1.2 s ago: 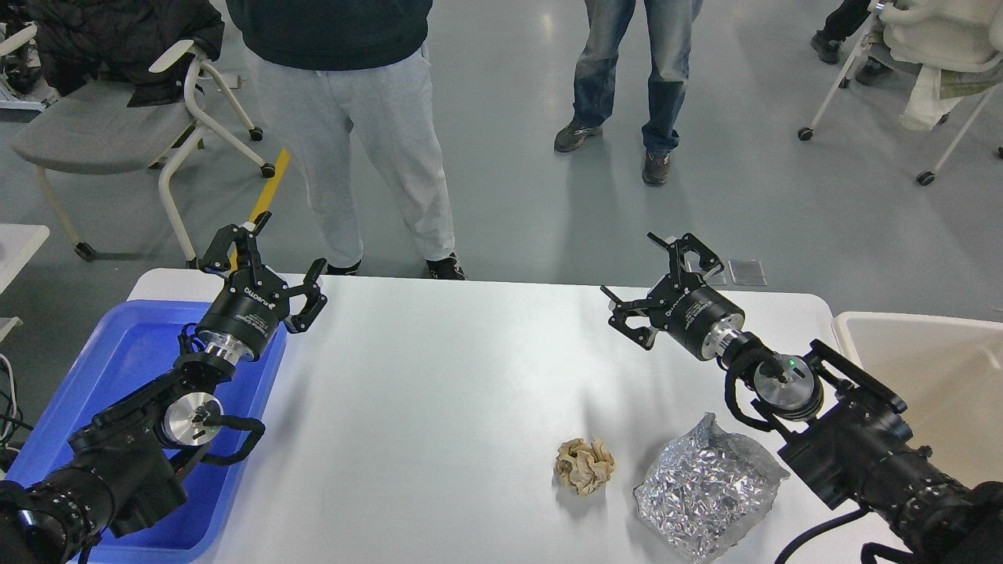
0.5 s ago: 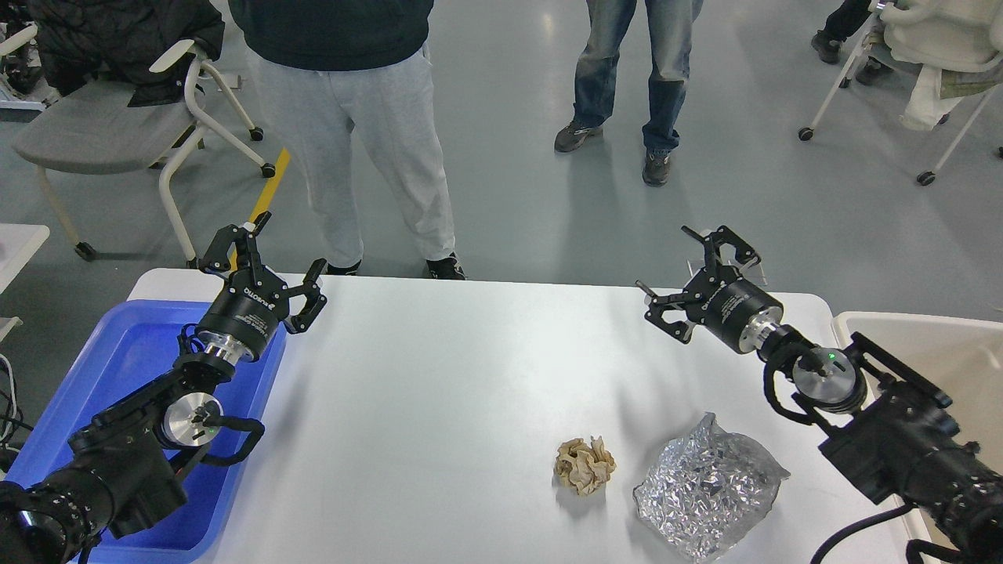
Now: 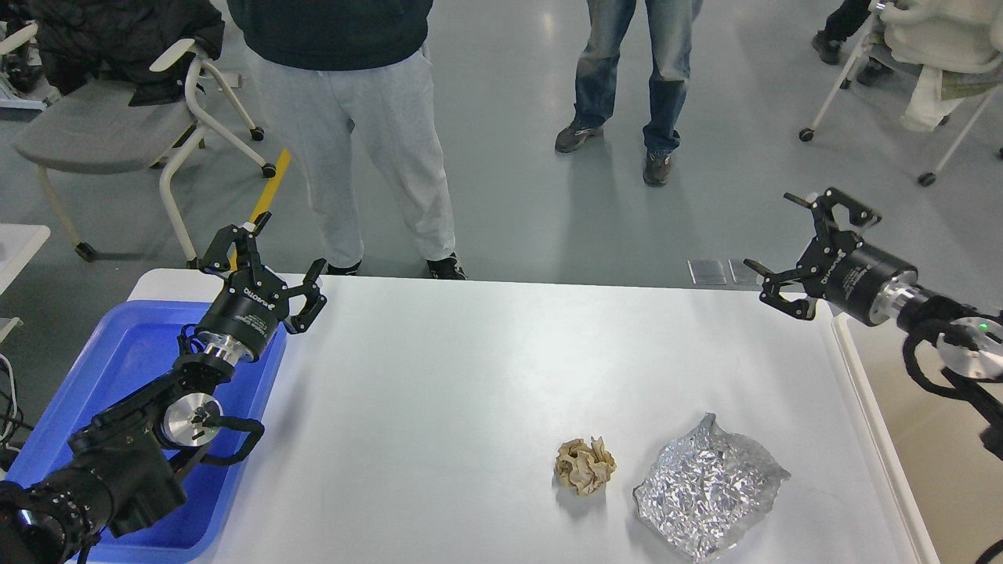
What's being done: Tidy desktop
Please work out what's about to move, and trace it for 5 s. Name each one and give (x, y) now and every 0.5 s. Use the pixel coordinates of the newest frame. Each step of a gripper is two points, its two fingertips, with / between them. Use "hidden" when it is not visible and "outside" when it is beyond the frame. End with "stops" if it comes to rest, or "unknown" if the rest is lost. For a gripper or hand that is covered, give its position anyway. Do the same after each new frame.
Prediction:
crumpled aluminum foil: (708, 489) (708, 489) (708, 489) (708, 489) (708, 489) (708, 489) (708, 489) (708, 489) (708, 489) (733, 468) (759, 446)
robot's right gripper: (772, 183)/(738, 244) (843, 217)/(834, 287) (866, 377)/(901, 438) (825, 447)/(872, 502) (784, 450)/(829, 503) (742, 452)/(785, 502) (729, 461)/(771, 507) (725, 469)/(757, 502) (732, 487)/(732, 487) (739, 490)/(739, 490) (765, 457)/(765, 457)

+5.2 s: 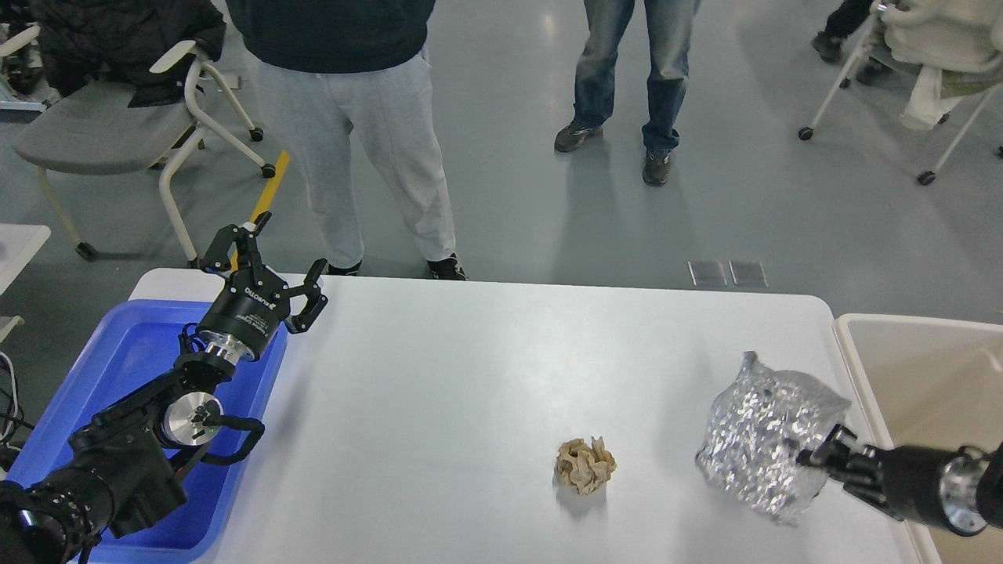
crumpled aluminum foil: (770, 437) (865, 409) (945, 348) (976, 338) (979, 367) (978, 417) hidden hidden hidden hidden hidden
robot's right gripper: (793, 438)/(793, 438) (894, 407)/(894, 407) (1001, 351)/(1001, 351) outside outside outside outside outside (935, 264)/(936, 323) (806, 173)/(772, 230) (671, 152)/(631, 208)

